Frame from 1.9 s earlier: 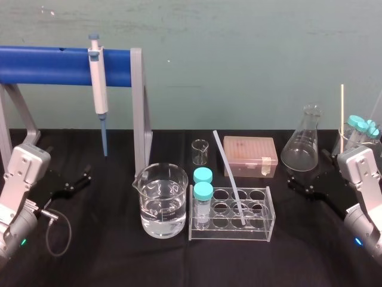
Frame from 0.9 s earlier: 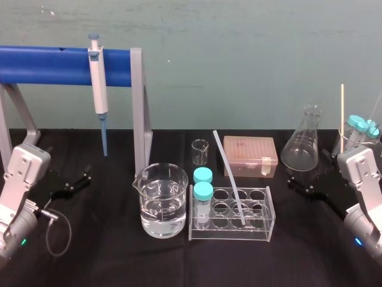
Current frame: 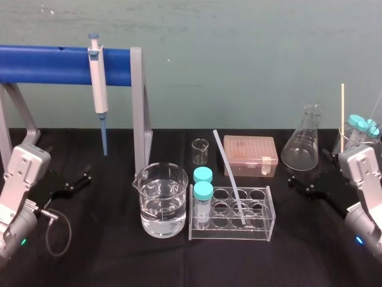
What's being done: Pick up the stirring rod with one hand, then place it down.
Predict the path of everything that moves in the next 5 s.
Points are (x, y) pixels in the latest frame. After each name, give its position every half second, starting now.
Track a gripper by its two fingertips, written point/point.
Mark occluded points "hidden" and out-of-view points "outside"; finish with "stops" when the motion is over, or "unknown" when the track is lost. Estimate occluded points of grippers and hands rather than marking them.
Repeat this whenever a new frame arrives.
translucent white stirring rod: (231, 177) (231, 177) (231, 177) (231, 177) (231, 177) (231, 177) (232, 176) (235, 170) (239, 160) (249, 147) (263, 132)
robot's right gripper: (287, 169)/(320, 152) (257, 145)/(286, 132) (211, 149)/(235, 135) (200, 150)/(224, 138) (200, 154)/(224, 141) (202, 152)/(221, 142) (209, 149)/(216, 145) (213, 145)/(215, 144) (222, 131)/(225, 130) (238, 106)/(240, 104) (268, 78)/(271, 77)

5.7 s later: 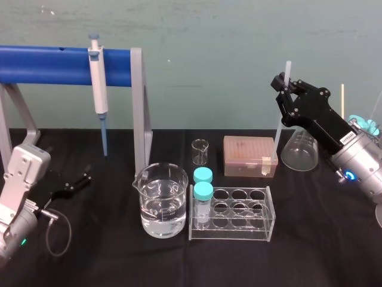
translucent white stirring rod: (282, 111) (280, 111) (279, 113) (278, 114) (278, 115) (278, 116) (277, 117) (270, 125) (256, 140) (242, 156) (242, 163)
robot's right gripper: (273, 78)/(276, 77) (271, 79)/(273, 78) (269, 80)/(272, 78) (268, 81)/(271, 80) (268, 82)/(271, 81) (268, 84)/(271, 82) (268, 85)/(271, 83) (253, 95)/(256, 93) (232, 117)/(234, 115) (230, 126)/(232, 124) (231, 136)/(233, 135)

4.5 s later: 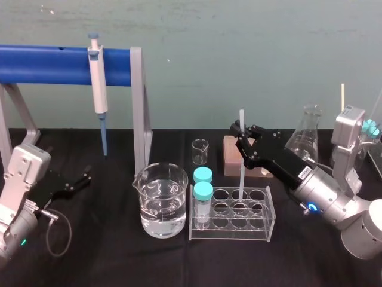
translucent white stirring rod: (242, 156) (242, 163) (242, 169) (240, 172) (238, 174) (236, 175) stops
robot's right gripper: (230, 126)/(232, 124) (231, 136)/(233, 135) (230, 141)/(232, 139) (228, 144)/(231, 143) (228, 145)/(230, 144) (222, 146)/(233, 140) (216, 150)/(238, 136) (218, 148)/(243, 132) (277, 144)/(311, 136) (279, 165)/(312, 158) (279, 163)/(312, 157)

